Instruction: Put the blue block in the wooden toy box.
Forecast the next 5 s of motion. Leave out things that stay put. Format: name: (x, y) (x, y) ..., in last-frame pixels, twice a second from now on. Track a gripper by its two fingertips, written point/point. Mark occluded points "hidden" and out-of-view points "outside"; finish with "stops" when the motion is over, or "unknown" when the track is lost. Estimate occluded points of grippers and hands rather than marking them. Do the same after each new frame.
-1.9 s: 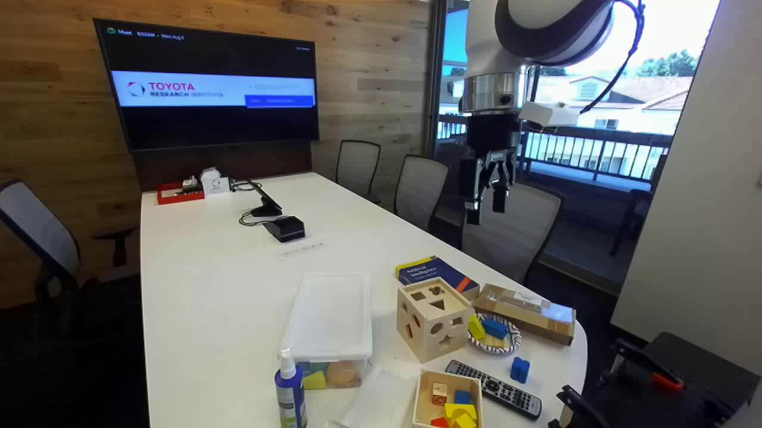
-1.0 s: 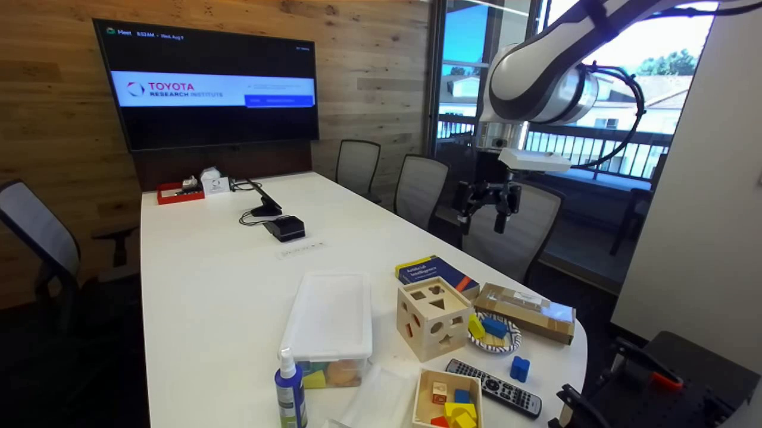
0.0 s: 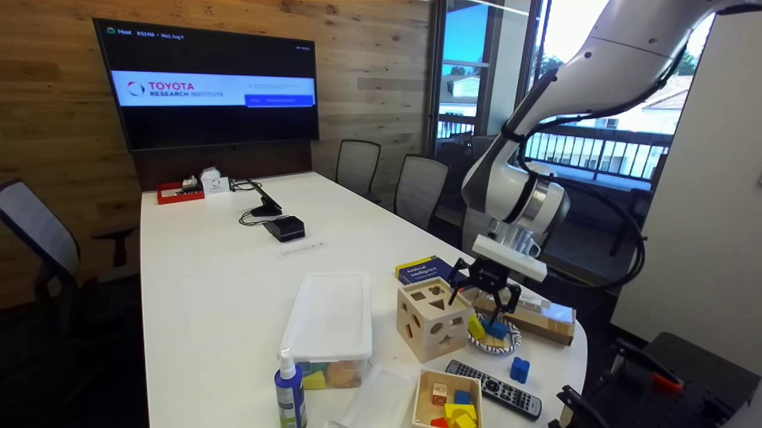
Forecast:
blue clover-shaped block: (519, 370) (519, 370) (519, 370) (519, 370) (519, 370) (519, 370) (519, 370) (519, 370) (517, 359) (515, 345) (512, 331)
gripper: (490, 322)/(453, 304) (502, 348)/(465, 326) (535, 356)/(496, 336) (551, 352)/(511, 338) (542, 355)/(503, 343) (545, 363)/(506, 350) (546, 366)/(507, 352) (545, 368)/(508, 354) (533, 368)/(517, 362) (530, 365)/(513, 359) (523, 328)/(507, 325)

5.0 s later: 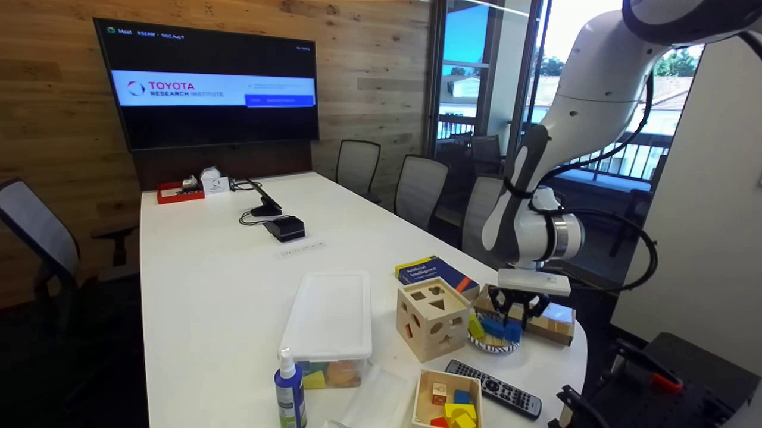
blue clover-shaped block: (512, 331) (483, 290) (454, 250) (447, 265) (440, 279) stops
gripper: (523, 328)/(507, 325) (497, 260)/(485, 263) (457, 245)/(447, 248) (446, 267)/(437, 271) (443, 279)/(434, 283) stops

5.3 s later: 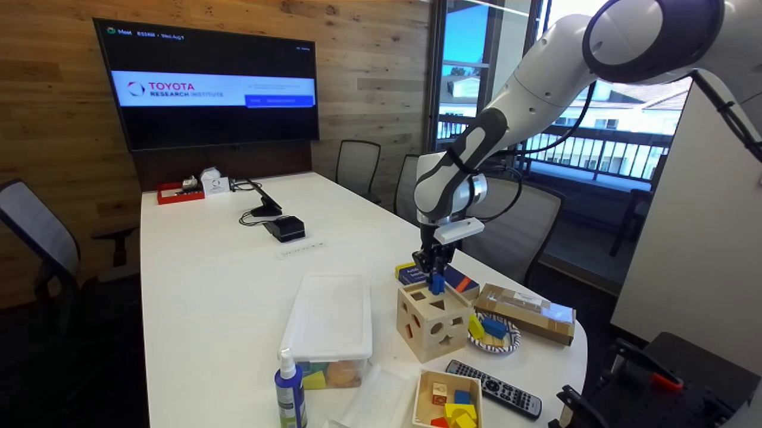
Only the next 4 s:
gripper: (440, 277)/(430, 282) (439, 277)/(430, 282) (439, 278)/(430, 282) (439, 278)/(430, 282) (440, 278)/(430, 282) (444, 290)/(434, 295) (446, 290)/(431, 296) (447, 289)/(424, 299) (443, 277)/(419, 286)

